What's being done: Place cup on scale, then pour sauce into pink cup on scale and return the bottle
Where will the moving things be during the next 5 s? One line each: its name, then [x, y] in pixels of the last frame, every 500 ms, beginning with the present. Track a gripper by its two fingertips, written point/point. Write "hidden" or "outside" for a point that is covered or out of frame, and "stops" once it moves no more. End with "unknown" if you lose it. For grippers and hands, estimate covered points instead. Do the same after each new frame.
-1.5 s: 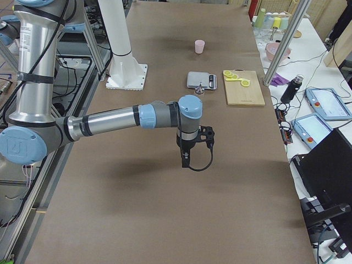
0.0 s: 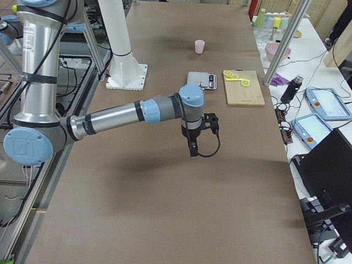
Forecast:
left gripper: [194, 156]/[194, 153] [194, 154]/[195, 151] [195, 153]/[196, 149] [196, 151]/[196, 147] [201, 144]/[201, 141] [204, 139]/[204, 136] [202, 137]/[202, 133] stops
right gripper: outside outside outside outside outside [209, 19]/[209, 16] [205, 33]/[205, 30] [202, 41]/[202, 39] stops

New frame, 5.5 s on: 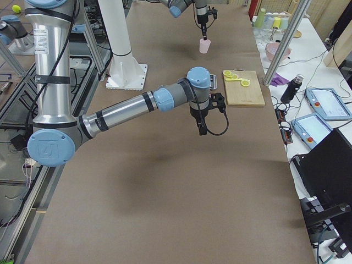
pink cup: [205, 46] [204, 58] [203, 69] [201, 71] [200, 73] hidden hidden hidden hidden hidden [200, 73]
left gripper: [203, 135]/[203, 132] [203, 135]/[203, 132] [203, 135]/[203, 132] [203, 135]/[203, 132] [203, 135]/[203, 132] [204, 135]/[204, 131] [204, 134]/[204, 131] [208, 127]/[209, 124] [211, 123]/[213, 120] stops
right gripper: [205, 41]/[205, 39] [204, 52]/[204, 51] [203, 63]/[203, 62] [201, 65]/[201, 64] [200, 67]/[200, 65] [201, 67]/[201, 65] [201, 67]/[201, 64] [207, 46]/[207, 43] [210, 31]/[210, 29] outside outside

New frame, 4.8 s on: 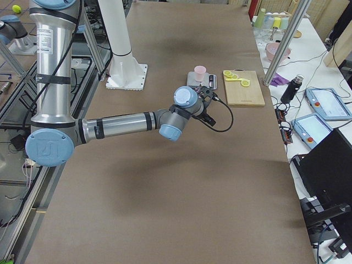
left gripper: [212, 125]/[214, 122] [208, 120]/[211, 117] [205, 116]/[208, 113] [202, 112]/[205, 110] [202, 111]/[206, 109] [202, 110]/[206, 108] [201, 110]/[205, 107] [201, 110]/[205, 107] [200, 109]/[206, 106] [200, 108]/[206, 106] [198, 106]/[205, 104]

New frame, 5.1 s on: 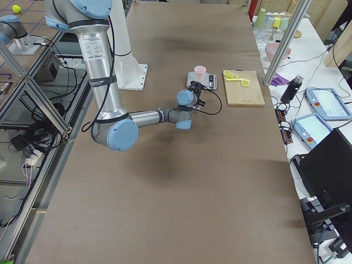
clear glass sauce bottle: [198, 98] [203, 99] [208, 99] [210, 99] [210, 97] [210, 95] [209, 92] [206, 88] [204, 85] [204, 83] [204, 81]
left gripper: [198, 106]/[205, 104] [203, 106]/[210, 104] [208, 105]/[216, 104] [210, 103]/[219, 103] [208, 100]/[218, 100] [206, 96]/[217, 98] [204, 93]/[215, 94] [201, 89]/[213, 89] [198, 85]/[210, 84] [198, 84]/[210, 82] [198, 82]/[210, 80]

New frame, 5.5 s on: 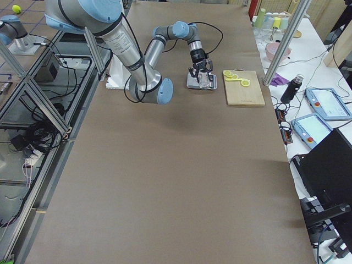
clear glass sauce bottle: [204, 80] [202, 78] [200, 76] [200, 75] [199, 74] [199, 73] [199, 73] [199, 74] [199, 75] [200, 77] [200, 80]
left gripper: [198, 81]/[211, 79] [196, 79]/[208, 77] [194, 77]/[206, 75] [194, 76]/[206, 74] [193, 75]/[205, 73] [193, 75]/[205, 73] [193, 75]/[205, 73] [193, 75]/[206, 73] [193, 76]/[206, 74] [194, 79]/[206, 76] [194, 82]/[207, 79]

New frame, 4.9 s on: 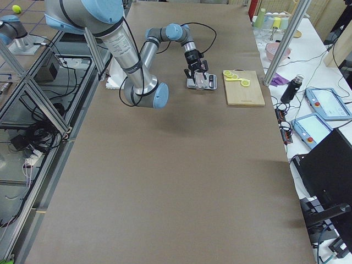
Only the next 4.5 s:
clear glass sauce bottle: [200, 80] [202, 81] [203, 83] [203, 86] [202, 90] [205, 97] [207, 107] [208, 118] [208, 127] [207, 134]
left gripper: [194, 81]/[206, 79] [196, 82]/[208, 80] [198, 83]/[210, 82] [198, 86]/[209, 86] [198, 90]/[209, 91] [200, 96]/[211, 99] [204, 107]/[214, 109] [208, 119]/[218, 120] [209, 128]/[218, 130] [208, 135]/[217, 137]

